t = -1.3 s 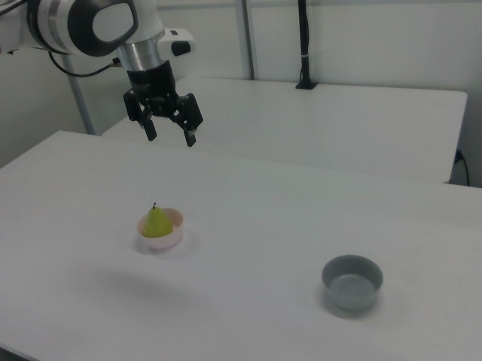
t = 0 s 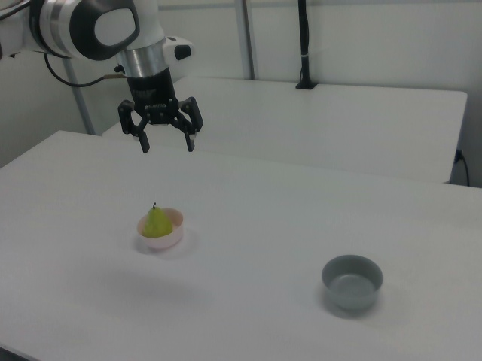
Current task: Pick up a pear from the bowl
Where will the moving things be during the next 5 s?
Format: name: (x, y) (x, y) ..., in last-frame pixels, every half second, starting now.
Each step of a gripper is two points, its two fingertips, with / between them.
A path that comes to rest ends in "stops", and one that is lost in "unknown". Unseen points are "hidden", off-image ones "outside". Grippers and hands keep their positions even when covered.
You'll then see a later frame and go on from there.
green pear: (157, 225) (157, 225) (157, 225) (157, 225) (157, 224) (156, 215) (155, 205) (152, 193) (145, 176) (151, 170) (185, 178)
gripper: (191, 149)/(150, 150) (178, 170)/(137, 172) (170, 187)/(133, 187) (167, 206)/(132, 206) (168, 217)/(136, 217) (163, 220)/(145, 220) (163, 211)/(145, 211) (159, 181)/(140, 180) (151, 166)/(131, 164) (158, 164)/(138, 161) (193, 166)/(171, 164)

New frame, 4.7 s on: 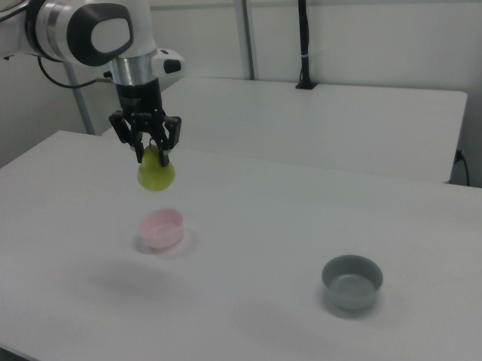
green pear: (156, 170) (202, 182) (235, 198) (244, 220) (254, 241) (253, 247) stops
gripper: (165, 164)/(144, 162) (205, 169)/(183, 167) (254, 195)/(232, 192) (269, 222)/(248, 218) (265, 240)/(246, 234) (261, 245)/(242, 239) (266, 234)/(231, 225) (238, 201)/(203, 188) (190, 172)/(155, 158) (172, 156)/(137, 145) (182, 149)/(147, 142)

